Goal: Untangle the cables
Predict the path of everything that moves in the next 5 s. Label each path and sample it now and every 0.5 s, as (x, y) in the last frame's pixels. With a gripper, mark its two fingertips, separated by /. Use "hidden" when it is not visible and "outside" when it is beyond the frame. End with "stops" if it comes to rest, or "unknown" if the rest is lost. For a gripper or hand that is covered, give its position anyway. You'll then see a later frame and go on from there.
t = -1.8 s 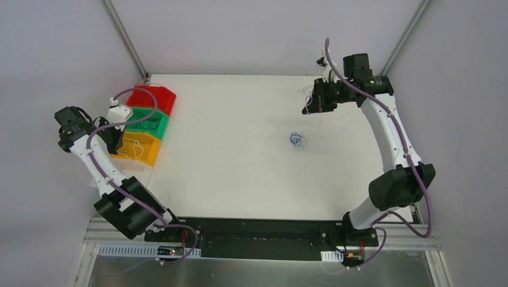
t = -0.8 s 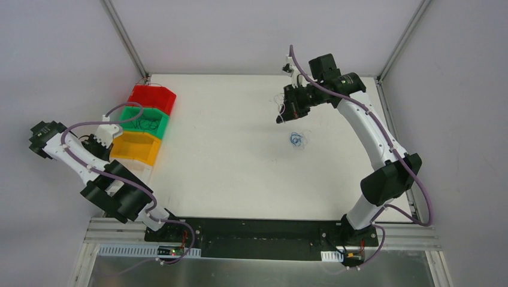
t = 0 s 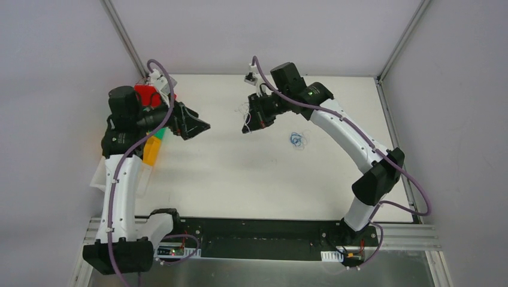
white cable: (246, 117) (237, 126) (229, 111) (189, 125) (149, 129) (115, 150) (107, 158) (114, 167) (117, 170) (118, 170) hidden
robot's left gripper: (198, 112)/(210, 122) (234, 114)/(234, 114) (203, 103)/(204, 103) (180, 101)/(181, 101) (139, 116)/(140, 116) (89, 132)/(90, 132) (75, 136)/(76, 136) (105, 158)/(106, 158) (100, 159)/(117, 159) (120, 135)/(139, 139) (142, 128)/(158, 131)
robot's right gripper: (243, 131)/(243, 131) (234, 141)/(234, 141) (262, 131)/(262, 131) (264, 128)/(272, 123) (271, 123)/(283, 116) (270, 121)/(282, 114) (268, 121)/(280, 115) (271, 123)/(284, 119) (285, 129)/(298, 125) (297, 141)/(308, 137) (298, 143)/(298, 142)

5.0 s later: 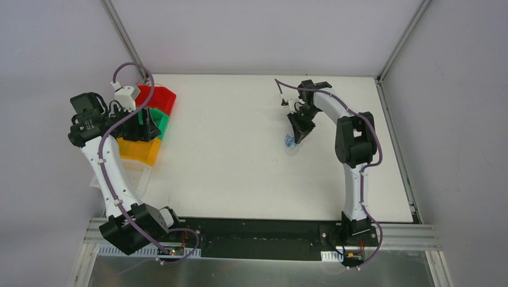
blue cable: (291, 142) (255, 132) (237, 132) (237, 133) (191, 112) (145, 121) (126, 147) (132, 149) stops
white cable: (293, 145) (257, 137) (241, 137) (245, 138) (281, 139) (296, 144) (285, 134) (267, 129) (248, 126) (225, 131) (186, 129)
robot's left gripper: (145, 128)/(160, 130) (202, 126)/(210, 126) (228, 127)/(232, 126) (227, 127)/(227, 127) (179, 106)/(179, 106) (141, 106)/(141, 106) (112, 136)/(112, 136) (109, 132)/(124, 129) (204, 116)/(216, 123) (238, 124)/(239, 124) (182, 114)/(183, 114)
robot's right gripper: (297, 142)/(297, 142) (254, 130)/(254, 130) (242, 136)/(242, 136) (248, 137)/(248, 137) (287, 132)/(287, 132) (299, 136)/(299, 136) (289, 126)/(289, 126) (271, 122)/(271, 122) (251, 119)/(251, 119) (243, 123)/(243, 123) (268, 117)/(268, 117)

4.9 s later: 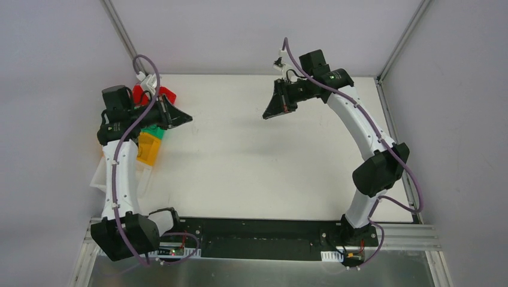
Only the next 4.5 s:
white cable: (193, 129) (156, 127) (135, 141) (116, 161) (114, 168) (119, 169) hidden hidden hidden hidden
robot's left gripper: (190, 115)/(191, 115) (149, 108)/(149, 108) (112, 120)/(113, 120) (94, 143)/(95, 143) (101, 161)/(102, 161) (116, 173)/(117, 173) (125, 171)/(126, 171) (111, 171)/(123, 172) (86, 142)/(115, 146) (154, 97)/(178, 99)
robot's right gripper: (265, 116)/(265, 116) (283, 121)/(284, 121) (283, 126)/(286, 125) (280, 126)/(287, 124) (280, 125)/(287, 124) (280, 128)/(288, 127) (280, 130)/(288, 129) (281, 130)/(289, 129) (278, 131)/(291, 128) (295, 138)/(311, 135)

